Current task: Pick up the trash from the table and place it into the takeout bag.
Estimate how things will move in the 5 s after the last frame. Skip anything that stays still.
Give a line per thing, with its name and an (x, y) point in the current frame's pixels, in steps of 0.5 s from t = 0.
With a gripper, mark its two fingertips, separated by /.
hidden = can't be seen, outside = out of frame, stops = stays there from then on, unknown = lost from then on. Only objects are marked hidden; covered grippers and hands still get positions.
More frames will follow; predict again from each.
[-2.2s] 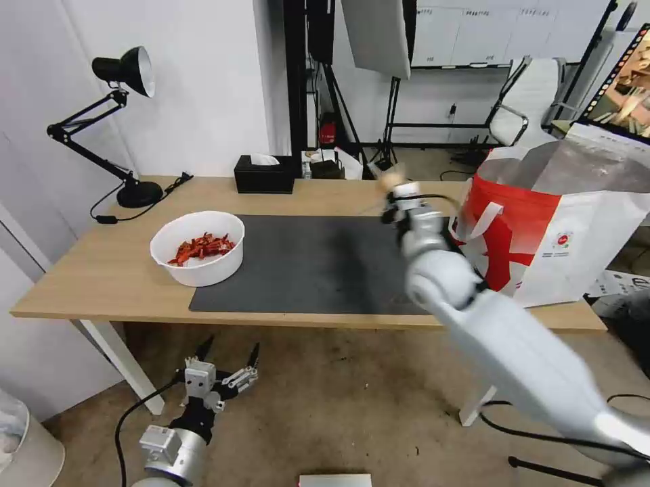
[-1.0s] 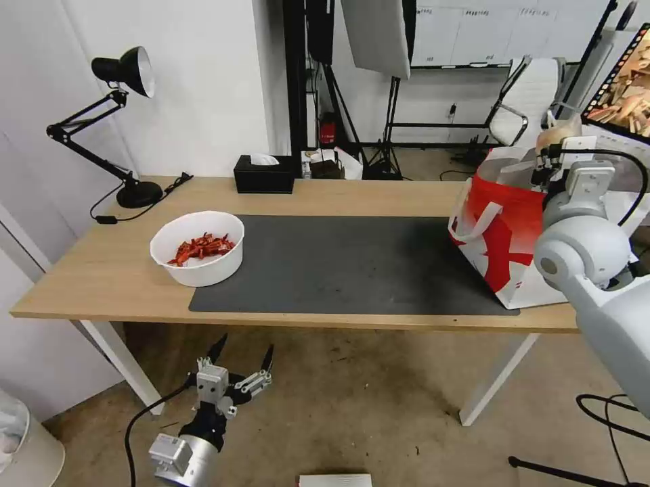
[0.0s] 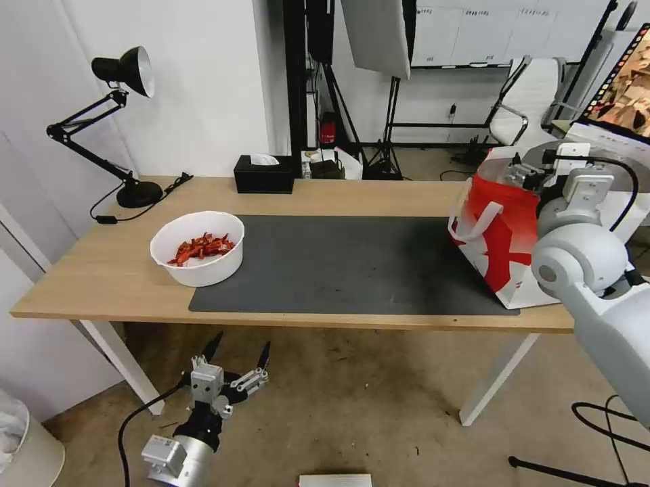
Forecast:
robot's left gripper: (220, 334)/(269, 344) (208, 333)/(259, 339) (207, 338)/(258, 344) (210, 340)/(259, 346) (213, 340)/(262, 347) (210, 334)/(258, 341) (119, 274)/(170, 267) (121, 255)/(160, 236) (123, 258)/(160, 239) (145, 259)/(181, 242) (157, 260)/(176, 252)
robot's right gripper: (581, 153)/(518, 153) (480, 193)/(428, 198) (468, 293)/(421, 301) (449, 318)/(404, 326) stops

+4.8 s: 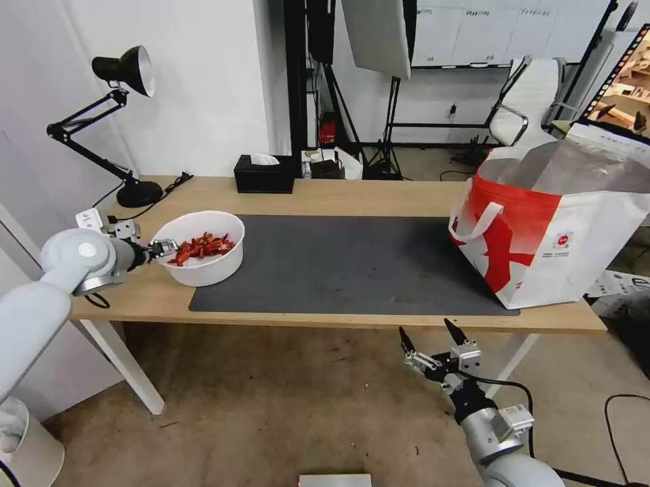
white bowl of crayfish shells: (198, 249) (204, 225) (210, 201) (215, 178) (284, 152) (372, 125) (479, 104) (533, 113) (516, 147) (502, 160) (496, 163)
red and white takeout bag: (550, 216) (550, 216) (550, 216) (550, 216) (550, 216) (550, 216) (550, 216) (549, 216) (543, 210) (538, 205) (535, 203)
robot's left gripper: (150, 258)/(177, 247) (162, 258)/(169, 255) (165, 241)/(165, 241) (173, 165)/(173, 165) (221, 159)/(221, 159) (331, 110)/(331, 110) (444, 77)/(444, 77) (483, 90)/(483, 90) (464, 124)/(464, 124) (455, 140)/(455, 140) (444, 137)/(444, 137)

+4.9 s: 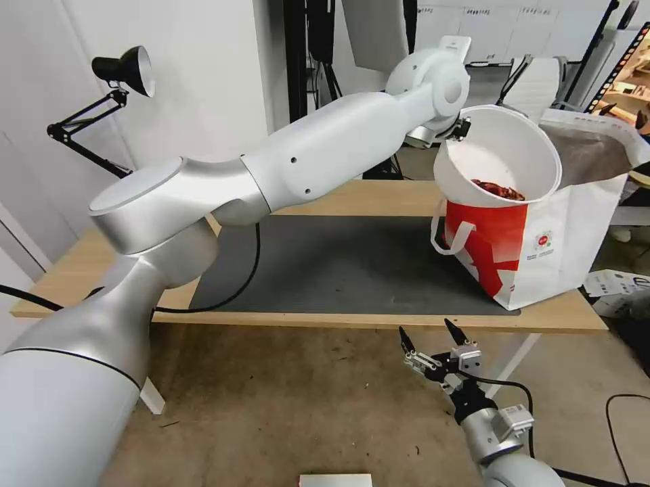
white bowl of crayfish shells: (498, 160) (490, 174) (472, 174) (475, 170) (477, 167) (480, 170) (486, 183) (491, 195) (495, 203) stops
red and white takeout bag: (536, 203) (532, 203) (529, 203) (529, 205) (528, 207) (530, 210) (534, 215) (539, 219) stops
robot's left gripper: (447, 135)/(447, 135) (432, 154)/(432, 154) (424, 151)/(425, 151) (425, 138)/(426, 138) (426, 133)/(426, 133) (461, 124)/(469, 127) (457, 112)/(495, 122) (438, 136)/(490, 145) (389, 150)/(438, 155) (345, 183)/(388, 190) (243, 247)/(283, 257)

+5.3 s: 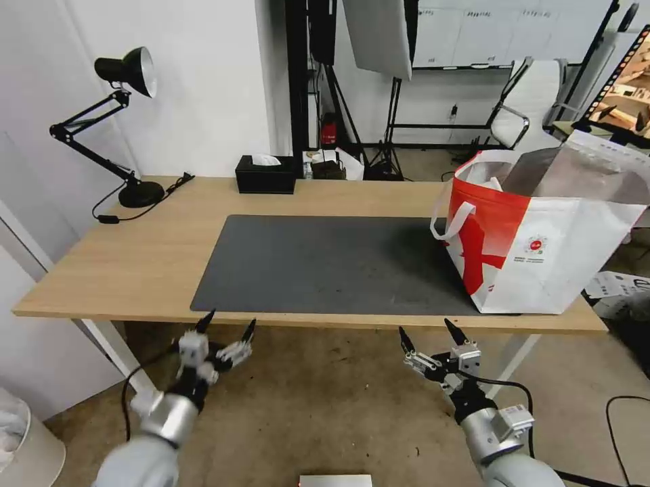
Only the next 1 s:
robot's left gripper: (212, 312)/(255, 320) (204, 328)/(249, 334) (205, 326)/(250, 332)

